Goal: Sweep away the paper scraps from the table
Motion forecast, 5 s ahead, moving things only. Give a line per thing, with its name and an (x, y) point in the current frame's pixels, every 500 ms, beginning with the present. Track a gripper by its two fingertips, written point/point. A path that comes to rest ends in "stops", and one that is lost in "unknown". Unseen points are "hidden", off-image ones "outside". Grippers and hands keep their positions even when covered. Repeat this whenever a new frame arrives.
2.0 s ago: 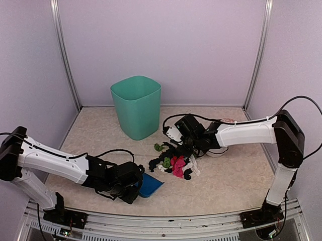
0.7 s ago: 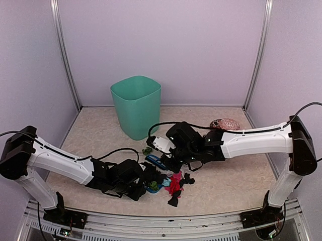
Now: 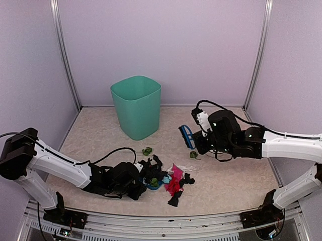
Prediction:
blue dustpan: (149, 181) (153, 168) (155, 148) (153, 121) (145, 98) (141, 86) (139, 78) (134, 70) (128, 68) (120, 91) (113, 113)
blue hand brush: (189, 137) (205, 140) (208, 138) (209, 137) (208, 137) (208, 137) (208, 138) (204, 137) (196, 133) (176, 117) (162, 104)
green paper scrap: (154, 182) (158, 169) (160, 148) (156, 120) (144, 95) (136, 83) (132, 82) hidden hidden hidden hidden
light blue paper scrap: (167, 179) (172, 167) (176, 146) (174, 126) (168, 146) (166, 155) stops
clump of black paper scraps: (152, 169) (156, 158) (158, 136) (154, 110) (144, 87) (140, 80) (136, 88) hidden hidden hidden hidden
white paper scrap: (171, 170) (175, 159) (180, 142) (177, 117) (165, 93) (162, 85) (160, 90) (156, 98) stops
small black paper scrap: (163, 174) (168, 161) (172, 140) (172, 120) (173, 142) (173, 152) stops
robot's left gripper: (142, 187)/(145, 189) (146, 177)/(149, 178) (149, 157)/(152, 159) (144, 129)/(147, 130) (132, 98)/(135, 98) (134, 97)/(136, 96) (132, 90)/(132, 87) (130, 80)/(129, 77) (122, 82)/(121, 79) (113, 103)/(114, 101) (105, 125)/(107, 124)
robot's right gripper: (193, 137)/(194, 136) (210, 140)/(210, 139) (214, 137)/(215, 137) (214, 137)/(215, 137) (214, 137)/(214, 137) (213, 137)/(214, 137) (214, 138)/(214, 138) (214, 138)/(214, 138) (204, 134)/(204, 134) (184, 116)/(185, 116) (170, 104)/(171, 105)

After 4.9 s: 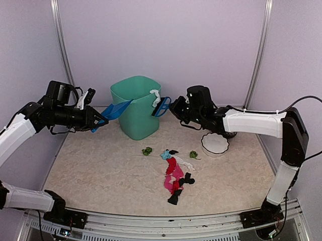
blue dustpan: (113, 112) (113, 124) (118, 135) (115, 135) (107, 129) (103, 126) (107, 129) (119, 143) (136, 170) (150, 200) (158, 210)
blue hand brush: (162, 106) (160, 93) (160, 99) (159, 111) (152, 132) (148, 150) (158, 156) (175, 150) (187, 136) (192, 133) (192, 137)
green paper scrap: (147, 151) (147, 151) (147, 151) (147, 151) (147, 151) (150, 151) (160, 152) (170, 153) stops
light blue paper scrap: (166, 155) (166, 155) (166, 155) (166, 155) (166, 155) (166, 155) hidden (177, 156) stops
white paper scrap: (184, 163) (184, 163) (184, 163) (184, 163) (184, 163) (185, 163) (188, 165) (191, 167) stops
white paper scrap: (156, 97) (153, 88) hidden hidden hidden hidden hidden hidden hidden hidden hidden
small black paper scrap: (173, 152) (173, 152) (173, 152) (173, 152) (173, 152) (173, 152) hidden hidden (184, 152) stops
robot's left gripper: (105, 123)/(107, 122) (104, 135)/(107, 135) (110, 146)/(113, 146) (106, 148)/(110, 148) (100, 141)/(103, 141) (96, 139)/(100, 138) (100, 140)/(103, 140) (109, 153)/(112, 154) (126, 181)/(129, 183) (135, 211)/(138, 213) (145, 222)/(148, 225)
robot's right gripper: (171, 106)/(171, 106) (164, 79)/(165, 80) (161, 84)/(162, 85) (173, 109)/(174, 110) (157, 135)/(157, 135) (153, 150)/(153, 150) (168, 154)/(168, 155) (182, 142)/(183, 142) (197, 132)/(197, 132) (197, 130)/(198, 130) (196, 136)/(197, 135)

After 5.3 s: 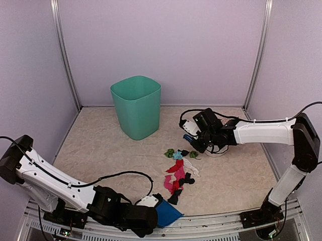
blue dustpan: (163, 214) (165, 207) (167, 201) (167, 197) (166, 195) (164, 192) (163, 189) (161, 179) (158, 157) (150, 125) (143, 98)
blue hand brush: (191, 140) (186, 151) (181, 161) (177, 167) (176, 170) (175, 173) (189, 163) (204, 156) (209, 154) (209, 152) (207, 151)
green paper scrap: (194, 155) hidden hidden hidden hidden (177, 182) (176, 179) (175, 168) (170, 146) (159, 113) (148, 82)
light blue paper scrap: (177, 155) (176, 157) (172, 160) (165, 165) (162, 167) (159, 169) (159, 168) hidden (150, 163) stops
red and pink paper scraps: (175, 176) (174, 176) (173, 177) (172, 177) (168, 181) (165, 186) (164, 184) (161, 174) (155, 152) (145, 120) (136, 91)
black paper scrap: (187, 179) (187, 180) (187, 181) (187, 184) (187, 191) (186, 197) stops
black paper scrap: (174, 197) (174, 196) (174, 194) (173, 192) (172, 192) (171, 192) (171, 188) (170, 177) (166, 154) (156, 122) (147, 91)
white paper scrap: (191, 167) (192, 171) (192, 174) hidden hidden (182, 187) (181, 184) (180, 173) (175, 149) (165, 116) (154, 85)
small black paper scrap: (184, 152) hidden hidden hidden hidden (160, 174) (158, 172) (155, 162) (148, 139) (136, 107) hidden
robot's left gripper: (148, 222)/(151, 224) (150, 216)/(154, 218) (153, 210)/(156, 211) (153, 206)/(157, 208) (153, 201)/(157, 202) (154, 200)/(157, 201) (154, 196)/(158, 197) (154, 186)/(157, 188) (150, 166)/(154, 167) (141, 136)/(144, 137) (132, 100)/(135, 100)
robot's right gripper: (194, 140)/(195, 140) (188, 154)/(188, 153) (184, 163)/(185, 163) (180, 169)/(181, 169) (175, 179)/(176, 178) (179, 176)/(179, 175) (196, 161)/(197, 161) (211, 157)/(212, 157) (215, 156)/(216, 155) (214, 153)/(215, 153) (212, 153)/(212, 152)

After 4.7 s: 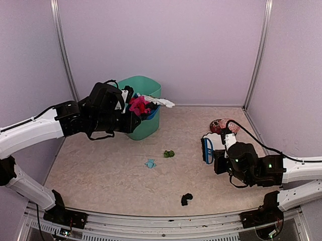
blue dustpan: (145, 110) (141, 91) (140, 80) (139, 69) (133, 76) (126, 90) (118, 105) (114, 114) (114, 119) stops
blue hand brush: (208, 151) (206, 151) (204, 151) (202, 151) (202, 161) (202, 175) (202, 189) (195, 186) (189, 174) (194, 159) (193, 184)
green paper scrap: (153, 97) (145, 74) hidden hidden hidden hidden hidden hidden hidden hidden hidden
red and pink paper scraps: (139, 105) (134, 83) hidden hidden hidden hidden hidden hidden hidden hidden hidden
black paper scrap: (186, 199) (186, 199) (186, 199) (186, 199) (186, 199) (186, 199) (186, 199) (183, 198) (180, 198) stops
black paper scrap: (151, 106) (145, 83) hidden hidden hidden hidden hidden hidden hidden hidden hidden
white paper scrap: (159, 101) (151, 77) hidden hidden hidden hidden hidden hidden hidden hidden hidden
robot's left gripper: (136, 121)/(139, 122) (134, 99)/(137, 98) (132, 91)/(133, 88) (133, 81)/(133, 77) (126, 74)/(125, 71) (114, 107)/(114, 105) (108, 125)/(108, 124) (106, 129)/(107, 129) (106, 134)/(107, 133) stops
robot's right gripper: (214, 152)/(214, 152) (211, 153)/(212, 152) (210, 153)/(211, 153) (208, 153)/(209, 153) (200, 145)/(201, 145) (184, 153)/(185, 153) (208, 177)/(209, 176) (203, 189)/(204, 189) (194, 170)/(195, 170) (200, 150)/(200, 150) (205, 179)/(205, 179)

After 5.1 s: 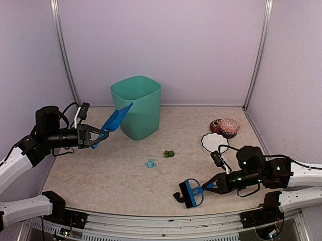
blue dustpan: (115, 120) (115, 122) (116, 129) (113, 138) (113, 147) (121, 160) (139, 176) (155, 185) (162, 184) (165, 182) (166, 181)
blue hand brush: (193, 192) (189, 193) (187, 167) (178, 151) (160, 157) (157, 156) (175, 143) (182, 134) (179, 146) (173, 163) (174, 169)
green paper scrap: (169, 154) (169, 154) (169, 154) (169, 154) hidden hidden (171, 154) (171, 154) (170, 155) hidden (164, 174)
light blue paper scrap: (150, 163) (150, 163) (150, 163) (150, 163) (151, 164) (156, 164) (168, 163) (171, 163) (171, 163) (170, 169) (167, 179)
black paper scrap: (180, 198) (177, 189) (176, 172) stops
robot's left gripper: (107, 135)/(108, 135) (106, 137)/(107, 136) (107, 144)/(108, 143) (104, 151)/(106, 150) (104, 158)/(106, 157) (112, 174)/(115, 174) (129, 191)/(132, 193) (143, 195)/(146, 197) (151, 192)/(154, 194) (153, 190)/(157, 191) (154, 191)/(157, 192)
robot's right gripper: (204, 187)/(204, 187) (199, 188)/(199, 188) (195, 165)/(195, 165) (189, 139)/(189, 139) (159, 151)/(159, 151) (165, 159)/(166, 159) (184, 148)/(185, 148) (192, 128)/(193, 128) (183, 149)/(183, 149) (176, 163)/(176, 162) (180, 172)/(180, 171)

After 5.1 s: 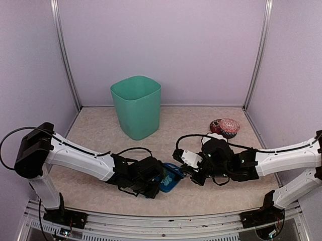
blue dustpan: (167, 181) (167, 181) (167, 180) (167, 175) (167, 154) (166, 134) (161, 113) (153, 92) (145, 73) (136, 61) (131, 59)
blue hand brush: (174, 170) (186, 156) (182, 164) (180, 167) (194, 158) (207, 148) (208, 147) (202, 151) (197, 154) (197, 151) (196, 149)
green paper scrap: (164, 174) (165, 172) (166, 172) (167, 168) (165, 149) (162, 130) (156, 111) (148, 92) (141, 77) hidden hidden
light blue paper scrap: (167, 180) (167, 179) (166, 181) (166, 177) (164, 158) (163, 139) hidden hidden hidden (132, 89) hidden
black paper scrap: (178, 172) (178, 171) (176, 177) (174, 178) (173, 158) (171, 139) hidden hidden hidden (132, 95) hidden
robot's left gripper: (154, 191)/(157, 192) (155, 190)/(159, 192) (156, 190)/(159, 192) (158, 189)/(161, 191) (155, 185)/(158, 187) (158, 157)/(161, 159) (147, 110)/(151, 110) (144, 90)/(146, 89) (142, 86)/(142, 83) (136, 71)/(134, 68) (131, 71)/(130, 67)
robot's right gripper: (181, 169)/(181, 169) (194, 157)/(194, 156) (185, 168)/(186, 168) (185, 167)/(185, 166) (204, 151)/(205, 150) (219, 147)/(220, 147) (214, 150)/(215, 150) (208, 152)/(209, 151) (204, 155)/(205, 155) (204, 151)/(205, 151) (202, 149)/(203, 149)

